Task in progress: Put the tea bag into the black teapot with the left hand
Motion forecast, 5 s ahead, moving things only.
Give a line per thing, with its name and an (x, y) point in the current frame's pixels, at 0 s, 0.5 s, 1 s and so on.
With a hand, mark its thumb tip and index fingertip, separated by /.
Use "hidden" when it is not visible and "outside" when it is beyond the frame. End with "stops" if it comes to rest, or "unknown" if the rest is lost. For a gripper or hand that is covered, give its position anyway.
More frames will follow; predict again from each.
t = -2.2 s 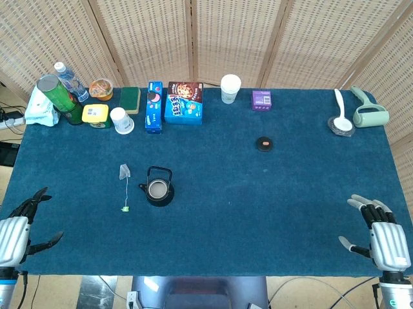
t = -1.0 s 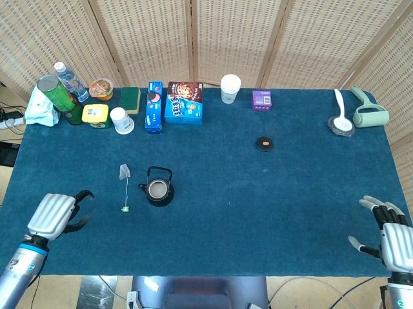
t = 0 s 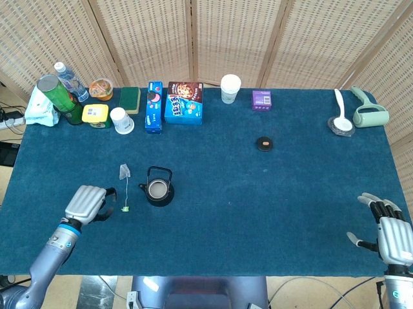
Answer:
tea bag with string and tag: (125, 177) (125, 177) (125, 177) (125, 177) (125, 177) (125, 177) (125, 177) (125, 177) (125, 177) (127, 178) (141, 197)
left robot hand: (113, 208)/(116, 200) (121, 210)/(121, 205) (123, 210)/(124, 206) (125, 211)/(126, 206) (126, 211)/(127, 207) (127, 211)/(127, 207) (127, 209)/(127, 207) (127, 208)/(128, 206) (128, 206)/(129, 204) (128, 198)/(129, 195) (131, 186)/(131, 184)
right robot hand: (347, 232)/(357, 198) (350, 233)/(360, 198) (351, 234)/(363, 200) (352, 235)/(364, 200) (354, 235)/(366, 201) (354, 236)/(367, 201) (355, 236)/(367, 202) (355, 236)/(368, 202) (355, 237)/(368, 203) (352, 236)/(364, 202) (352, 238)/(365, 204)

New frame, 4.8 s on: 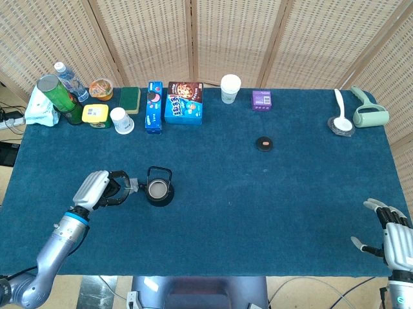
tea bag with string and tag: (133, 185) (150, 207) (149, 196) (150, 195) (150, 194) (156, 183) (155, 186) (153, 189) (153, 192) stops
left robot hand: (128, 190)/(129, 187) (134, 182)/(135, 180) (140, 180)/(141, 177) (143, 177)/(144, 174) (143, 166)/(143, 164) (143, 160)/(144, 158) (141, 176)/(141, 174) (124, 201)/(125, 199) (121, 219)/(123, 207) (121, 214)/(125, 182) (112, 204)/(113, 165)
right robot hand: (351, 237)/(363, 203) (353, 240)/(366, 206) (356, 241)/(369, 207) (357, 242)/(372, 209) (359, 242)/(373, 209) (360, 242)/(375, 209) (361, 243)/(376, 211) (359, 243)/(373, 209) (359, 243)/(373, 210) (358, 242)/(372, 209) (356, 241)/(370, 207)

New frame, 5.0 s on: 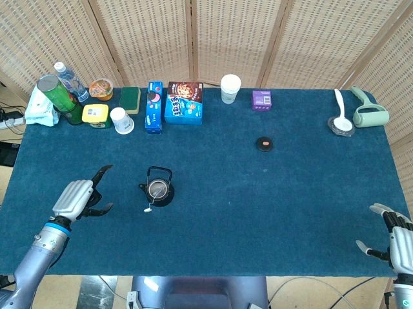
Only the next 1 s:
left robot hand: (112, 204)/(113, 165) (79, 202)/(68, 164) (49, 221)/(35, 186)
right robot hand: (356, 241)/(370, 207) (348, 236)/(359, 201) (334, 234)/(341, 198)

